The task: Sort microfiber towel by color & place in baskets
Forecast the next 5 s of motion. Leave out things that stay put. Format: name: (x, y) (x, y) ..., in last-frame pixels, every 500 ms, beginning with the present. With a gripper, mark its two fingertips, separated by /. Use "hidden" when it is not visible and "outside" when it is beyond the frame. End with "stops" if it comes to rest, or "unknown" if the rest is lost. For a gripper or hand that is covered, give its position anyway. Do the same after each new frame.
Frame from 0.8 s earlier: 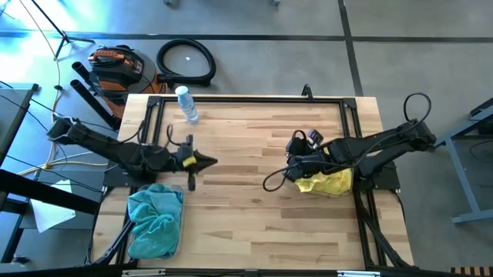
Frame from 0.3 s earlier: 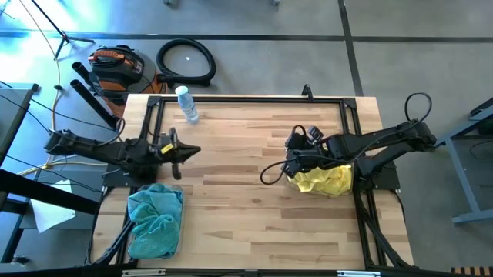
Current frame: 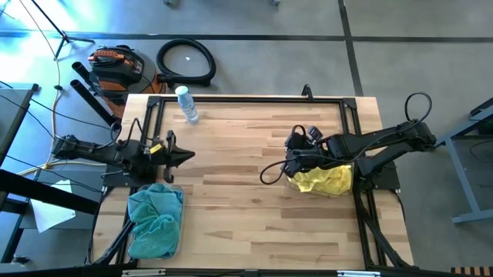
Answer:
robot's right gripper: (285, 150)/(290, 144) (283, 146)/(289, 140) (283, 145)/(289, 140) (283, 149)/(288, 144) (285, 164)/(285, 163) (295, 164)/(295, 164) (309, 167)/(309, 167) stops

